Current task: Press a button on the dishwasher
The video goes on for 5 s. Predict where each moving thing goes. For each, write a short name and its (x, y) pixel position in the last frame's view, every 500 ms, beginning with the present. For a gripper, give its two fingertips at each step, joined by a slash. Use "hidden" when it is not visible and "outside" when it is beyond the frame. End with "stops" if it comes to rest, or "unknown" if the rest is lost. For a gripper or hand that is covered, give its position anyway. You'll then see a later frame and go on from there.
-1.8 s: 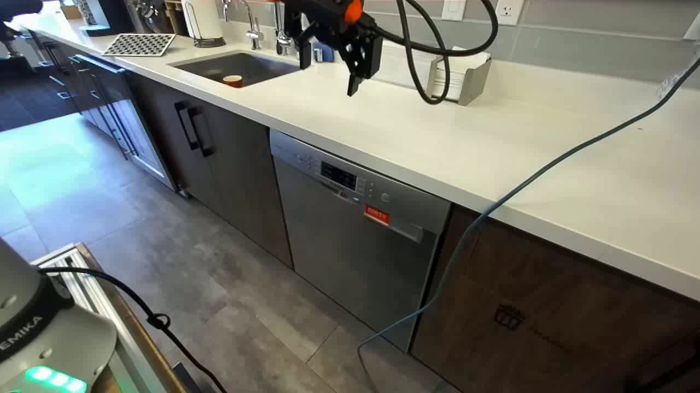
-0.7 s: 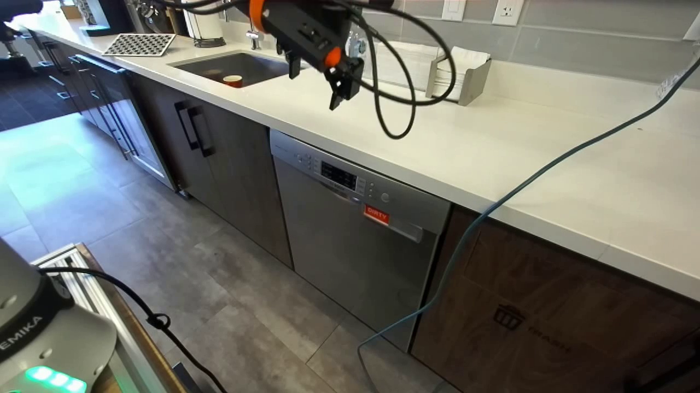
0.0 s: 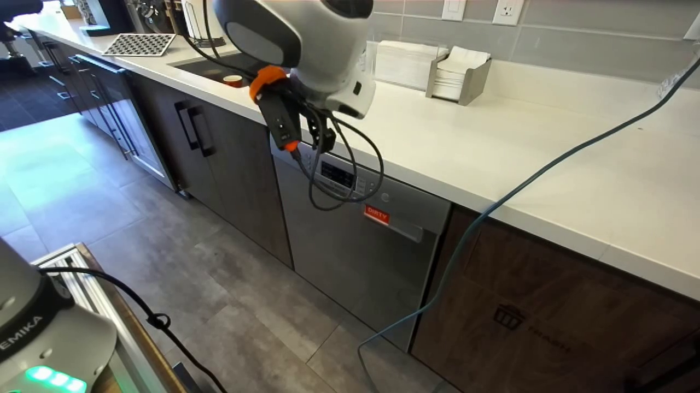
gripper: (317, 148)/(300, 113) (319, 166)/(309, 132) (320, 165)/(309, 130) (310, 170)/(307, 135) (308, 176)/(307, 146) (311, 167)/(311, 156) (315, 164)/(315, 164) stops

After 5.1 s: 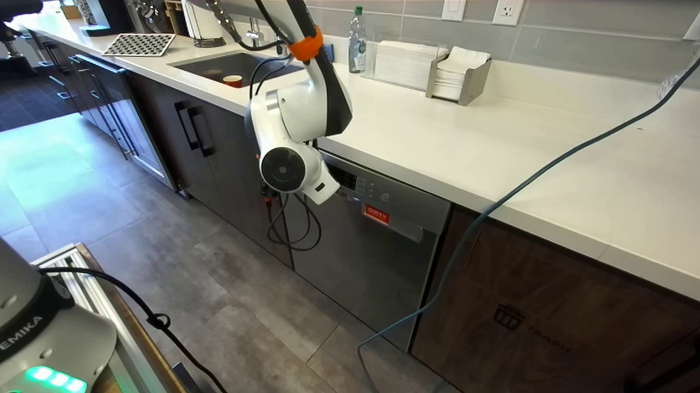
gripper: (315, 164)/(315, 164) (315, 164)/(316, 163) (315, 163)/(315, 163) (315, 163)/(315, 163) (315, 163)/(315, 163) (315, 163)/(315, 163) (316, 170)/(316, 160) (319, 179)/(319, 151) (317, 181)/(316, 149) (300, 188)/(295, 157) (285, 184)/(274, 155)

